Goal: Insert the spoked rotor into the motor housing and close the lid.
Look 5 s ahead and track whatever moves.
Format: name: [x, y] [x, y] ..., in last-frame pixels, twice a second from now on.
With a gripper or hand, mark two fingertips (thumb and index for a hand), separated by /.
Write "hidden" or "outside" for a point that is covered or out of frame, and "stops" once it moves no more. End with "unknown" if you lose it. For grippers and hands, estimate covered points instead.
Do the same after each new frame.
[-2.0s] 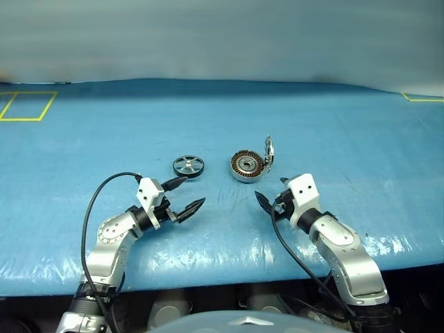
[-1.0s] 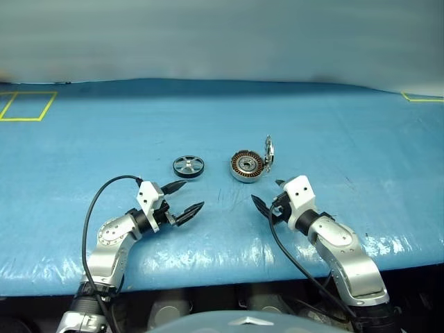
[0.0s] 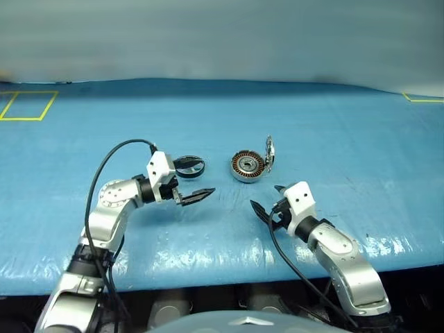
motor housing with copper coils: [247, 166] [247, 166] [247, 166] [247, 166] [249, 166] [247, 167] [245, 169] [234, 201] stops
round metal lid: [269, 153] [269, 153] [269, 153] [271, 153] [274, 153] [270, 152] [266, 153] [245, 175] [239, 173] stops
left gripper: [203, 160]/[215, 189] [239, 151]/[234, 181] [248, 153]/[239, 182] [206, 175]/[210, 203] [199, 181]/[211, 207] [200, 182]/[213, 207] [201, 185]/[214, 210] [197, 189]/[211, 213] [197, 192]/[210, 216] [199, 193]/[213, 218] [205, 195]/[218, 222]
right gripper: [250, 200]/[274, 186] [250, 207]/[276, 196] [245, 202]/[273, 189] [220, 181]/[236, 162] [248, 182]/[255, 164] [234, 188]/[246, 166] [239, 185]/[246, 169] [251, 217]/[239, 198] [250, 217]/[235, 199] [249, 218]/[234, 195] [245, 225]/[247, 186]

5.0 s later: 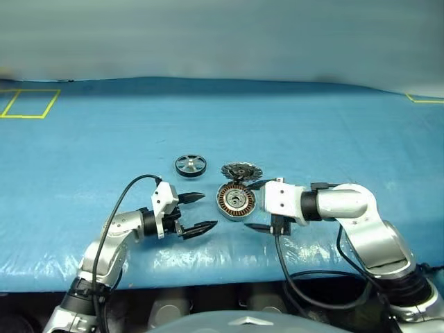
small metal washer: hidden [277, 208] [277, 208] [269, 202] [256, 194] [239, 197] [233, 198] stops
left gripper: [205, 195]/[218, 222] [212, 200]/[223, 230] [214, 203]/[223, 234] [210, 202]/[219, 232] [205, 200]/[214, 229] [208, 198]/[219, 227] [208, 198]/[220, 227] [208, 200]/[219, 229] [205, 202]/[217, 231] [204, 203]/[215, 232] [201, 201]/[210, 227]
right gripper: [245, 225]/[247, 186] [269, 215]/[294, 202] [267, 212]/[291, 200] [262, 204]/[276, 197] [252, 198]/[259, 190] [234, 201]/[241, 193] [229, 203]/[235, 195] [229, 202]/[236, 194] [229, 201]/[235, 194] [230, 200]/[236, 193] [230, 200]/[240, 188]

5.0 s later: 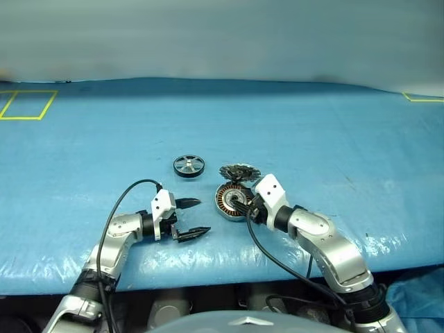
spoked rotor: [188, 166] [188, 166] [188, 166] [188, 166] [188, 166] [188, 166] [199, 166] [265, 172] [279, 183] [290, 193] [291, 193]
left gripper: [201, 201]/[211, 228] [197, 198]/[206, 225] [198, 200]/[208, 227] [196, 200]/[207, 226] [186, 178]/[199, 202] [191, 146]/[203, 175] [189, 151]/[201, 179] [181, 155]/[194, 180] [188, 166]/[200, 192] [194, 176]/[205, 202] [195, 179]/[207, 205]
right gripper: [230, 200]/[241, 189] [228, 193]/[237, 185] [227, 194]/[233, 189] [226, 195]/[230, 192] [225, 201]/[227, 199] [230, 210]/[232, 208] [231, 210]/[233, 208] [236, 207]/[239, 204] [263, 199]/[272, 188] [288, 195]/[301, 172] [290, 198]/[300, 176]
human hand: outside outside outside outside outside [240, 158]/[238, 152] [206, 169]/[201, 159] [271, 174]/[267, 163] outside outside outside

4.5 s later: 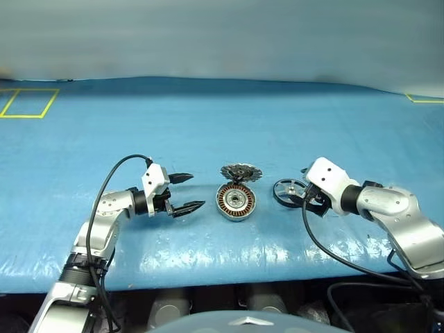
motor housing with copper coils: [234, 201] [234, 201] [234, 201] [234, 201] [234, 201] [232, 199] [228, 195] stops
round metal lid: [241, 173] [241, 173] [241, 173] [241, 173] [241, 173] [238, 171] [230, 166] stops
spoked rotor: [290, 193] [291, 193] [291, 194] [292, 199] [283, 197] [262, 201] [238, 196] [230, 192] [231, 191] [227, 190] [227, 190]
left gripper: [194, 176]/[205, 202] [195, 180]/[207, 205] [196, 183]/[209, 209] [198, 185]/[211, 211] [198, 184]/[211, 211] [198, 185]/[211, 212] [200, 185]/[212, 213] [199, 187]/[212, 214] [200, 187]/[212, 215] [203, 189]/[216, 216] [203, 190]/[216, 217]
right gripper: [289, 197]/[301, 171] [291, 198]/[300, 176] [293, 198]/[299, 181] [293, 202]/[298, 189] [284, 202]/[288, 190] [262, 207]/[268, 194] [238, 202]/[244, 189] [230, 198]/[236, 185] [231, 196]/[237, 183] [228, 203]/[235, 180] [227, 201]/[235, 180]

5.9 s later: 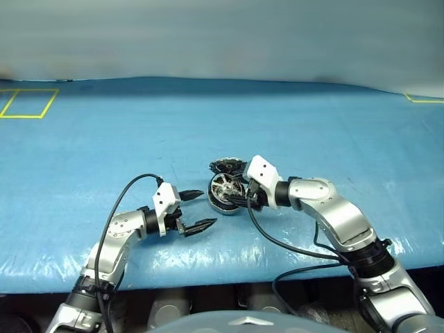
right gripper: [223, 196]/[233, 178] [225, 193]/[230, 183] [228, 194]/[233, 180] [225, 199]/[228, 182] [225, 201]/[227, 182] [219, 197]/[224, 179] [222, 186]/[225, 179] [221, 184]/[223, 182] stops

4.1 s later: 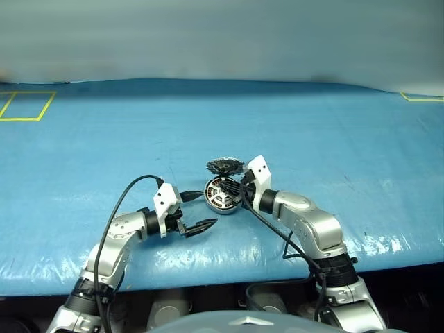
round metal lid: [225, 166] [225, 166] [225, 167] [225, 168] [227, 166] [228, 169] [228, 171] [228, 179] [226, 187] [225, 192] [223, 192]
left gripper: [204, 193]/[218, 219] [205, 193]/[219, 219] [205, 192]/[219, 218] [202, 189]/[216, 214] [203, 153]/[210, 162] [221, 135]/[221, 137] [232, 158]/[233, 160] [228, 169]/[229, 171] [222, 180]/[223, 183] [210, 201]/[212, 204] [205, 204]/[206, 206]
right gripper: [219, 184]/[221, 182] [220, 182]/[222, 180] [221, 181]/[223, 179] [221, 186]/[224, 185] [230, 212]/[232, 210] [231, 216]/[233, 214] [237, 213]/[239, 211] [235, 208]/[240, 204] [233, 202]/[240, 195] [227, 196]/[241, 186] [223, 194]/[236, 184]

